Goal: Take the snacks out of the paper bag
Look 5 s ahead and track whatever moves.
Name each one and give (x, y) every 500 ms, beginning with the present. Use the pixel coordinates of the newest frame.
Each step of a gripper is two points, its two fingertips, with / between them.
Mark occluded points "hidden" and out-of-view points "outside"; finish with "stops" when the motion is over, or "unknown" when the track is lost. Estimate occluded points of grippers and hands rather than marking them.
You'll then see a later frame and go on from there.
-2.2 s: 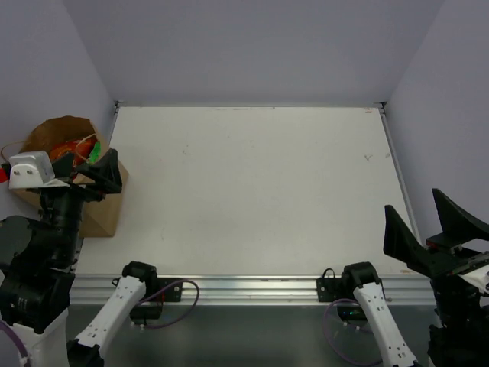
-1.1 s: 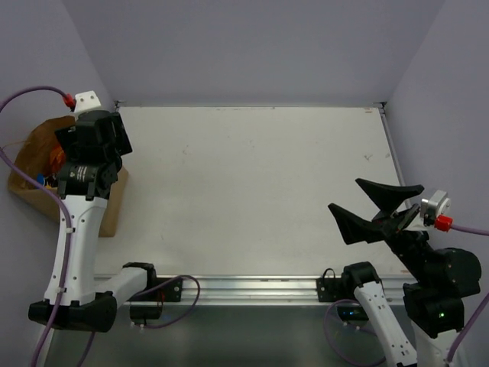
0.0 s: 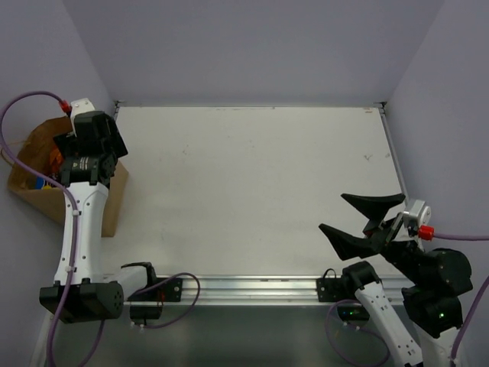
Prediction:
brown paper bag: (72, 177) (75, 177) (106, 175) (156, 174) (194, 176) (196, 175) (196, 175) (196, 175) (196, 175) (196, 175) (193, 166)
yellow candy packet: (47, 187) hidden hidden hidden hidden hidden hidden hidden hidden hidden (164, 167)
blue snack bar: (43, 182) (47, 180) hidden hidden hidden hidden hidden (172, 175) (172, 175) (172, 175) (167, 161)
red Doritos bag: (67, 157) (70, 156) hidden hidden (196, 156) (199, 157) (199, 157) (199, 157) (199, 157) (200, 157) (201, 152)
red Doritos bag: hidden hidden hidden hidden (191, 183) (192, 181) (192, 181) (192, 181) (192, 181) (193, 182) (183, 175)
green snack bag: hidden hidden hidden (172, 168) (213, 172) (219, 169) (219, 169) (219, 169) (219, 169) (219, 169) (210, 175)
robot's left gripper: (78, 159)/(110, 148) (108, 156)/(112, 155) (140, 151)/(140, 151) (209, 160)/(209, 160) (233, 160)/(245, 163) (223, 143)/(251, 149) (145, 118)/(181, 114) (134, 155)/(162, 152) (143, 151)/(171, 149) (157, 152)/(163, 152) (163, 134)/(163, 134)
robot's right gripper: (321, 222)/(341, 193) (319, 222)/(339, 194) (319, 222)/(339, 194) (320, 220)/(341, 193) (324, 217)/(347, 192) (330, 216)/(356, 192) (332, 215)/(358, 192) (327, 215)/(352, 192) (324, 216)/(348, 192) (323, 216)/(347, 193) (313, 209)/(334, 184)

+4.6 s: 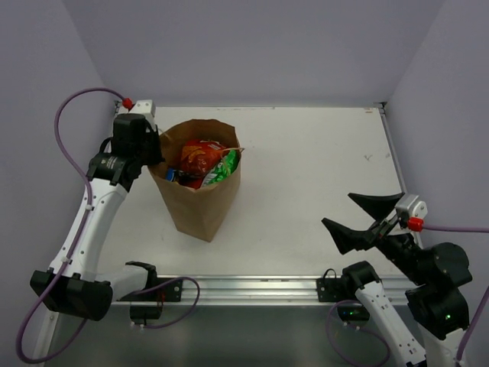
brown paper bag: (196, 175) (192, 164) (190, 164) (189, 170) (191, 173) (193, 175) (191, 178) (191, 184) (190, 182) (188, 178) (186, 174)
yellow candy packet: hidden (164, 167) (164, 170) (163, 176) hidden hidden (161, 183) (161, 189) (196, 174) (242, 152) (286, 133)
blue snack bar: (173, 175) (165, 157) (164, 157) (164, 161) (166, 164) (167, 166) (164, 170) (164, 172) (162, 173) (159, 174) (156, 175)
red Doritos bag: (201, 157) (201, 151) (202, 153) (201, 159) (204, 161) (207, 162) (204, 165) (204, 171) (203, 170) (201, 166) (199, 162)
red Doritos bag: (193, 182) (180, 174) (177, 175) (176, 183) (178, 187) hidden hidden hidden hidden hidden (170, 185)
green snack bag: (219, 170) (207, 177) (204, 185) (200, 195) (201, 200) (203, 201) (202, 205) (202, 210) (200, 207) (199, 201) (197, 196)
robot's left gripper: (159, 151)/(159, 151) (164, 126)/(164, 126) (168, 122)/(168, 122) (172, 135)/(172, 135) (173, 134)/(173, 134) (173, 137)/(173, 137) (171, 142)/(171, 142) (169, 148)/(169, 148) (166, 149)/(166, 149) (163, 144)/(163, 144) (162, 142)/(162, 142)
robot's right gripper: (323, 216)/(347, 193) (305, 199)/(324, 175) (235, 167)/(251, 147) (182, 175)/(196, 164) (166, 168)/(180, 166) (165, 178)/(178, 177) (155, 197)/(169, 189) (161, 196)/(161, 196) (171, 182)/(171, 181) (204, 187)/(204, 187) (292, 137)/(293, 137)

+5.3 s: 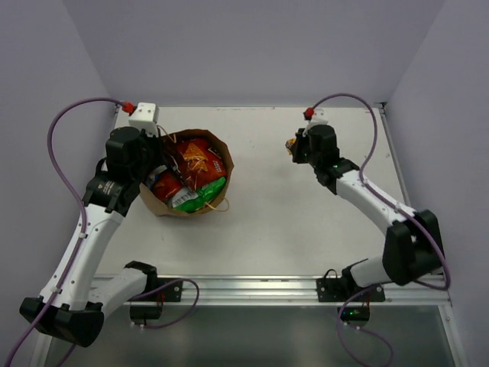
yellow candy packet: (293, 146) (291, 164) hidden (293, 164) stops
blue snack bar: (156, 175) (156, 176) (157, 178) (157, 180) (158, 182) (169, 177) (232, 159) (324, 146) (328, 179) stops
red Doritos bag: (170, 185) (170, 186) (170, 188) (171, 192) (172, 195) (172, 194) (171, 188) stops
green snack bag: (197, 196) (198, 196) (200, 199) (200, 203) (199, 207) (200, 206) (201, 201) stops
robot's right gripper: (292, 148)/(292, 148) (276, 160)/(295, 160) (214, 162)/(231, 159) (169, 187)/(182, 184) (158, 176)/(172, 174) (169, 172)/(169, 172) (249, 149)/(249, 149) (330, 142)/(330, 142) (335, 167)/(347, 180) (283, 154)/(306, 150) (190, 192)/(211, 167)

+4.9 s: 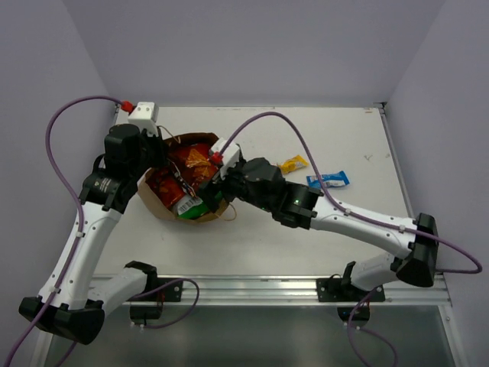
red Doritos bag: (199, 167) (199, 167) (199, 164) (222, 158) (311, 120) (322, 138) (331, 146) stops
red Doritos bag: (171, 189) (171, 189) (173, 189) (175, 181) (176, 180) (176, 180) (176, 181) (178, 184) (177, 187) (177, 184) (191, 173)
robot's right gripper: (197, 191)/(217, 167) (179, 182)/(200, 160) (196, 165)/(196, 165) (225, 158)/(225, 158) (316, 113)/(317, 113) (319, 135)/(323, 135) (270, 134)/(292, 121) (201, 194)/(207, 166) (190, 196)/(195, 171) (182, 188)/(184, 180) (195, 178)/(195, 178)

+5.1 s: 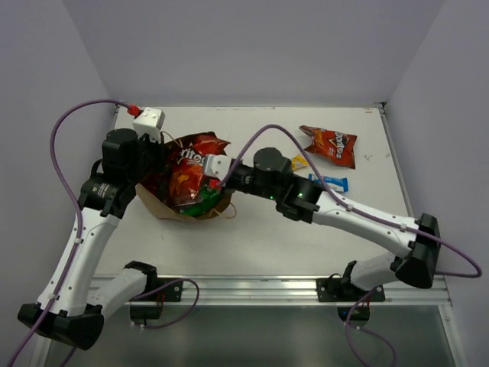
brown paper bag: (184, 177) (185, 176) (185, 176) (185, 177) (187, 179) (187, 181) (186, 182) (185, 183) (186, 185) stops
red Doritos bag: (194, 171) (281, 125) (274, 149) (265, 157) (267, 167) stops
large red assorted candy bag: (167, 173) (169, 173) (169, 173) (170, 174) (171, 174) (170, 176) (169, 178) (172, 179) (179, 181) (181, 173) (212, 157)
red fruit snack pouch: hidden (202, 163) (203, 163) (203, 164) (205, 168) hidden hidden hidden hidden (216, 182) hidden
robot's left gripper: (168, 150)/(168, 150) (165, 149)/(165, 149) (165, 149)/(165, 149) (167, 150)/(167, 150) (168, 150)/(168, 150) (169, 151)/(169, 151) (168, 154)/(168, 154) (167, 156)/(167, 156) (161, 154)/(161, 154) (163, 157)/(163, 157) (158, 155)/(158, 155)
robot's right gripper: (200, 169)/(200, 169) (284, 123)/(284, 123) (267, 139)/(267, 139) (266, 154)/(282, 144) (204, 150)/(225, 136) (171, 178)/(192, 178) (159, 171)/(173, 174) (170, 173)/(170, 173) (186, 170)/(186, 170) (177, 156)/(177, 156) (183, 123)/(183, 123)

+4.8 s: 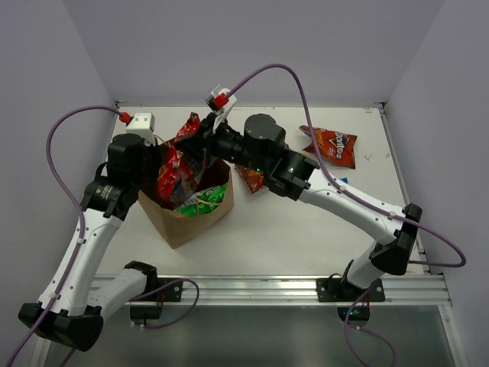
brown paper bag: (185, 190) (182, 184) (173, 170) (173, 168) (175, 171) (179, 173) (181, 176) (179, 178) (177, 178) (174, 177) (170, 173)
large red assorted candy bag: (182, 161) (271, 151) (299, 196) (268, 215) (255, 215) stops
red fruit snack pouch: hidden (202, 167) (196, 165) (183, 158) (181, 157) (183, 157) (182, 158) (178, 158) (177, 160) (182, 164) (193, 160)
green snack bag: (202, 201) (189, 191) (180, 193) (180, 190) (182, 190) (186, 189) (189, 192) (188, 192) (185, 193) (180, 201) (176, 196)
robot's left gripper: (159, 156)/(159, 156) (154, 148)/(154, 148) (147, 129)/(147, 129) (144, 130)/(144, 130) (149, 133)/(149, 133) (155, 137)/(155, 137) (160, 144)/(160, 144) (163, 150)/(163, 150) (163, 152)/(163, 152) (158, 149)/(158, 149) (155, 146)/(155, 146)
robot's right gripper: (175, 142)/(175, 142) (248, 96)/(248, 96) (299, 169)/(299, 169) (265, 206)/(265, 206) (236, 206)/(253, 199) (203, 167)/(222, 152) (184, 171)/(203, 159) (176, 160)/(193, 150) (181, 154)/(181, 154) (181, 161)/(181, 161) (192, 148)/(192, 148)

